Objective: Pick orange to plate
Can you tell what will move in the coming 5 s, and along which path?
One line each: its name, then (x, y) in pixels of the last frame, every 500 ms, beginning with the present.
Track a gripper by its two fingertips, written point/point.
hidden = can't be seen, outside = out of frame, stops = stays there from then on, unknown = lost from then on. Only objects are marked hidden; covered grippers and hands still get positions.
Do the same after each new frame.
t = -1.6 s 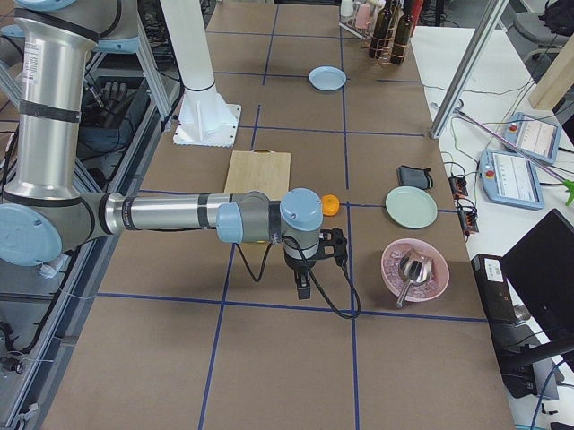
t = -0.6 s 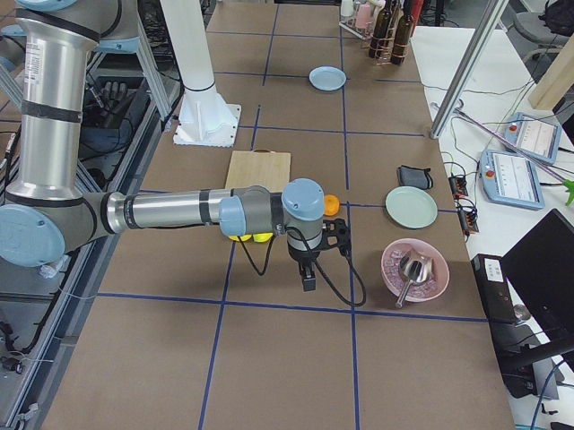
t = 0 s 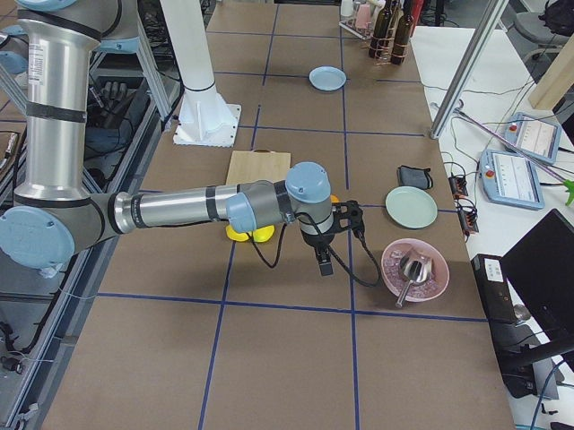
light blue plate: (327, 79) (327, 79) (327, 79) (327, 79) (327, 79) (327, 79) (327, 80) (326, 83) (326, 98) (326, 114) (325, 127)
robot's left gripper: outside outside/(332, 4) (331, 32)/(329, 38) (327, 51)/(326, 58) (329, 62)/(329, 69) (329, 68)/(329, 73) (329, 71)/(329, 71) (330, 73)/(330, 73) (337, 91)/(337, 91) (331, 110)/(331, 110) (327, 116)/(327, 116)

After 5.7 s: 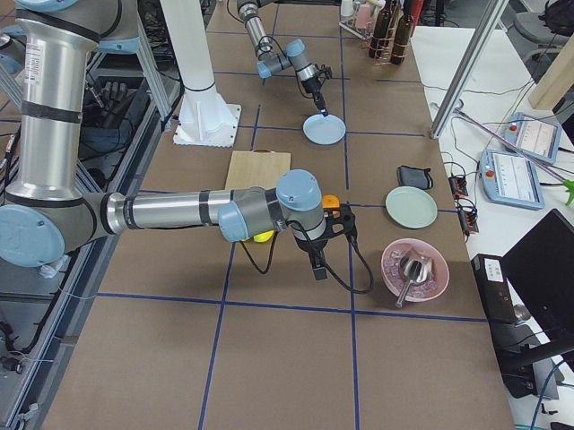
orange: (329, 205) (329, 205) (329, 205) (329, 205) (329, 205) (329, 205) (329, 205) (329, 205) (329, 205) (332, 184) (337, 152)
robot's left gripper: (326, 116)/(326, 117) (328, 108)/(327, 112) (341, 68)/(335, 76) (348, 12)/(342, 21) outside outside stops
robot's right gripper: (316, 244)/(322, 274) (316, 245)/(322, 274) (317, 242)/(323, 272) (319, 221)/(327, 250) (322, 204)/(332, 232) (322, 198)/(331, 221) (328, 185)/(334, 204) (328, 191)/(334, 209) (327, 197)/(333, 214) (326, 201)/(330, 214) (335, 166)/(339, 179)

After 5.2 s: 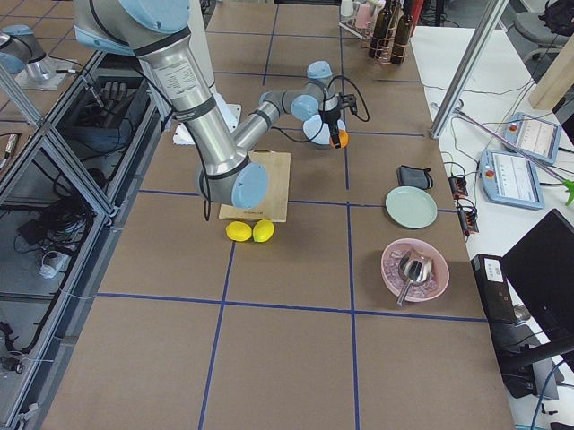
orange: (339, 139) (334, 134) (329, 129) (326, 125) stops
robot's right gripper: (337, 142)/(339, 155) (330, 121)/(330, 130) (326, 124)/(325, 133) (324, 124)/(324, 133) (331, 115)/(331, 126) (353, 128)/(360, 143) (353, 185)/(363, 206) (328, 243)/(329, 271) (309, 271)/(309, 302) (306, 271)/(306, 303) (298, 273)/(297, 304)

